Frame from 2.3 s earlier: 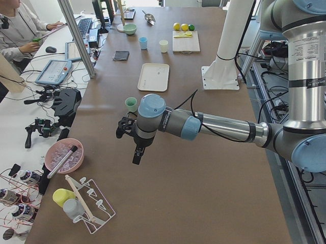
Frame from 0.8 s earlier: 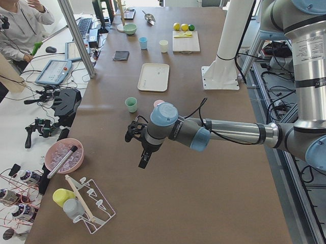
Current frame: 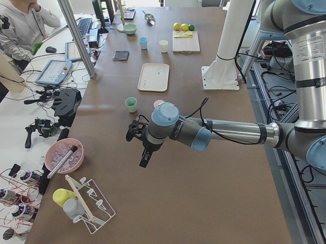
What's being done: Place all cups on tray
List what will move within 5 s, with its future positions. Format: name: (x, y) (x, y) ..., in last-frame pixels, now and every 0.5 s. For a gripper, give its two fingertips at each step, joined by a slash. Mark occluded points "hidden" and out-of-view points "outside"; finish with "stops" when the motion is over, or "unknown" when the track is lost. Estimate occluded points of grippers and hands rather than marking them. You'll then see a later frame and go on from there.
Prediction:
pink cup: (159, 108) hidden hidden hidden (159, 108) (159, 108) (159, 108) (160, 108) (160, 107) (160, 102) (160, 93)
pale yellow cup: (164, 46) (164, 46) (164, 46) (164, 46) (163, 46) (162, 47) (161, 47) (160, 49) (159, 56) hidden hidden
left gripper: (143, 167)/(144, 165) (142, 159)/(143, 157) (141, 151)/(143, 149) (142, 130)/(143, 128) (143, 115)/(144, 113) (146, 114)/(147, 112) (149, 113)/(150, 111) (152, 113)/(153, 111) (155, 111)/(156, 109) (158, 106)/(158, 104) (158, 97)/(158, 94)
right gripper: outside outside (160, 14)/(160, 12) (160, 26)/(160, 24) (160, 35)/(160, 33) (160, 39)/(160, 37) (160, 42)/(160, 40) (160, 47)/(160, 45) (159, 54)/(159, 51) (156, 53)/(156, 51) (151, 45)/(151, 43)

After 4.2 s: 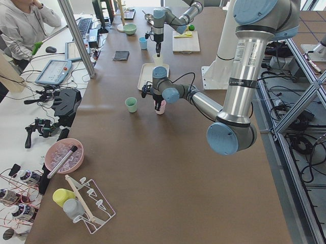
green cup: (131, 105) (131, 105) (131, 105) (131, 105) (131, 105) (131, 105) (131, 105) (131, 105) (131, 105) (133, 102) (138, 92)
pink cup: (160, 107) (160, 97) (160, 88) (160, 80) stops
blue cup: (143, 43) (143, 43) (143, 43) (143, 43) (143, 43) (143, 45) (142, 46) (143, 51) (146, 57) (148, 63) hidden
left gripper: (157, 111)/(158, 109) (158, 101)/(158, 99) (158, 92)/(159, 90) (159, 84)/(159, 82) (158, 86)/(158, 84) (150, 90)/(150, 87) (140, 94)/(139, 92) (132, 100)/(131, 98) (128, 108)/(126, 105) (126, 111)/(124, 108) (134, 99)/(132, 96)
right gripper: (158, 57)/(158, 55) (154, 49)/(154, 47) (149, 41)/(149, 39) (144, 35)/(144, 33) (140, 35)/(140, 33) (140, 38)/(140, 36) (142, 42)/(141, 40) (144, 47)/(142, 45) (146, 54)/(145, 52) (148, 57)/(147, 55) (147, 50)/(146, 48)

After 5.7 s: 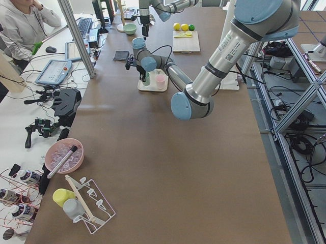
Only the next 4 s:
left gripper: (144, 82)/(142, 80) (143, 82)/(141, 80) (143, 82)/(141, 80) (137, 93)/(135, 90) (130, 108)/(126, 105) (124, 122)/(120, 118) (130, 131)/(125, 128) (135, 139)/(130, 138) (139, 145)/(133, 144)
right gripper: (145, 40)/(146, 38) (146, 37)/(147, 35) (147, 34)/(147, 32) outside outside outside outside outside outside

